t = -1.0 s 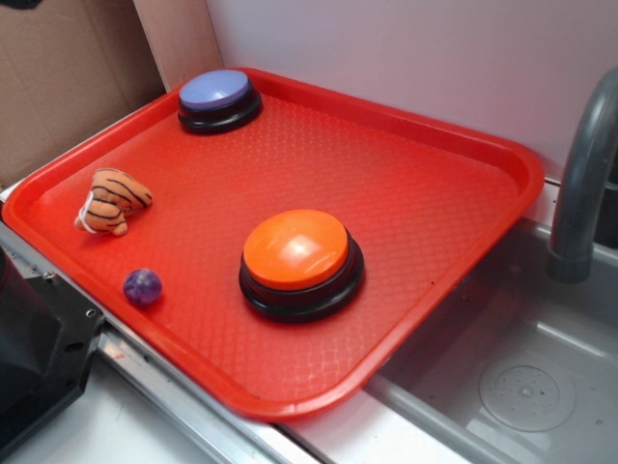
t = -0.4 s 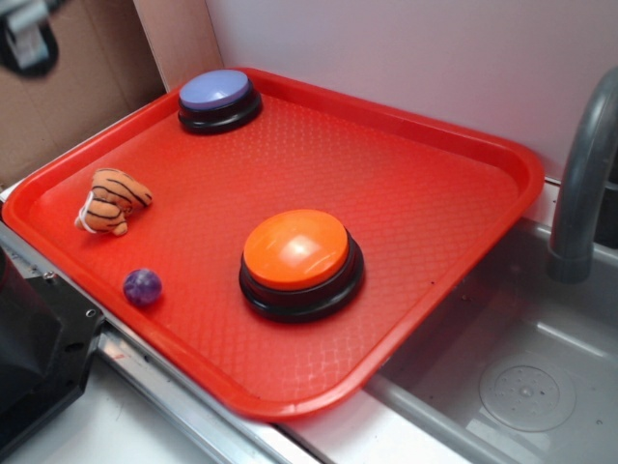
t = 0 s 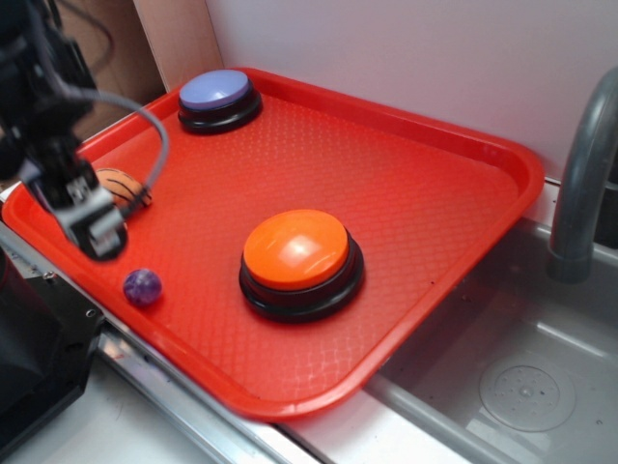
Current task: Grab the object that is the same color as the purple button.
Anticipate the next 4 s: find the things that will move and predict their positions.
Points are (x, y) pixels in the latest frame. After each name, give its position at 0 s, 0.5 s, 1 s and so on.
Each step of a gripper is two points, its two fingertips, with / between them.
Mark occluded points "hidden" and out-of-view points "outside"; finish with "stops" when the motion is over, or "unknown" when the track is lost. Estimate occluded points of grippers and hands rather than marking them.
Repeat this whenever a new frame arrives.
purple marbled ball: (142, 287) hidden (157, 276) (161, 294) (152, 289) (147, 280) (150, 287) (148, 285) hidden
robot's right gripper: (72, 201)/(108, 230) (147, 295)/(183, 330) (168, 292)/(197, 320) (171, 217)/(185, 233) (125, 92)/(135, 98) (138, 70)/(149, 74) (94, 166)/(116, 187) (117, 242)/(145, 274) (142, 276)/(170, 315)

